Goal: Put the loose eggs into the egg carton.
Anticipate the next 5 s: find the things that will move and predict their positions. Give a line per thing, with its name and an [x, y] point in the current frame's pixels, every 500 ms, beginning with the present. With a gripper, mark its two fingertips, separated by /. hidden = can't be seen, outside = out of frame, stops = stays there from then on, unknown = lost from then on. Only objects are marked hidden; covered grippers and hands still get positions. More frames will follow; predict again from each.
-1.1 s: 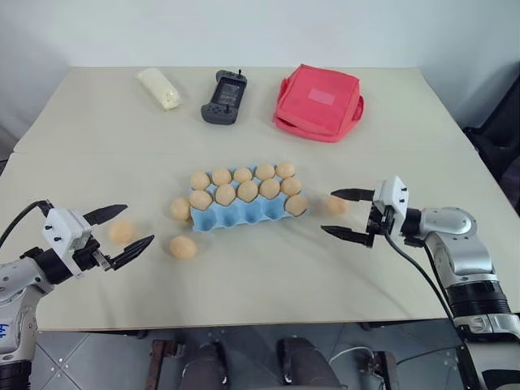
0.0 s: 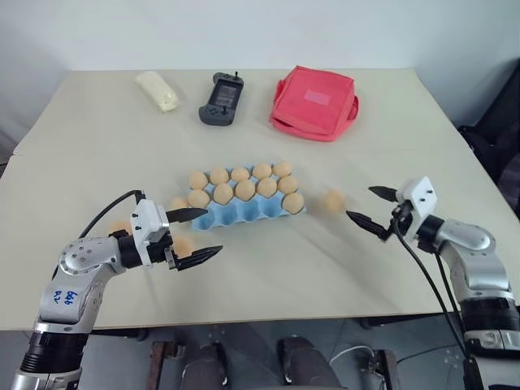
brown egg: [334, 202] [341, 201] [311, 201] [268, 204] [267, 207] [269, 207] [272, 207] [277, 206] [279, 206] stops
brown egg: [181, 246] [182, 246] [182, 247] [180, 248] [178, 249] [181, 247] [185, 240] [188, 234] [229, 206] [256, 196] [259, 207]
brown egg: [120, 232] [121, 232] [121, 233] [120, 234] [115, 236] [117, 234] [120, 233] [126, 231] [128, 229] stops
left gripper: [208, 211]/[223, 247] [202, 209]/[219, 244] [185, 212]/[205, 245] [155, 219]/[179, 249] [115, 240]/[140, 269] [129, 247]/[150, 276] [171, 229]/[192, 253] [179, 226]/[200, 243] [220, 199]/[239, 216] [214, 190]/[233, 210] [161, 203]/[184, 227]
right gripper: [368, 188]/[345, 211] [337, 184]/[324, 200] [297, 185]/[289, 202] [262, 183]/[255, 210] [298, 201]/[297, 238] [310, 212]/[313, 255] [308, 218]/[311, 260] [308, 222]/[309, 264] [317, 224]/[313, 265] [316, 220]/[309, 261] [305, 213]/[299, 255]

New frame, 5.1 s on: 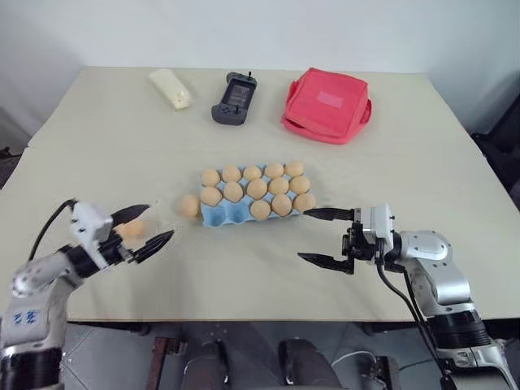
brown egg: [131, 227] [128, 228] [124, 230] [149, 214] [191, 203] [229, 207] [232, 213] stops
left gripper: [150, 206]/[174, 231] [90, 236]/[126, 252] [101, 219]/[136, 232] [145, 198]/[168, 211] [200, 189]/[212, 203] [220, 188]/[232, 209] [149, 202]/[171, 229] [127, 212]/[152, 236] [162, 195]/[181, 219] [184, 187]/[197, 209] [188, 191]/[197, 210]
right gripper: [303, 212]/[297, 253] [293, 207]/[287, 247] [289, 208]/[284, 248] [290, 207]/[284, 247] [293, 203]/[284, 242] [295, 198]/[284, 237] [295, 200]/[285, 240] [294, 202]/[286, 242] [293, 200]/[285, 240] stops

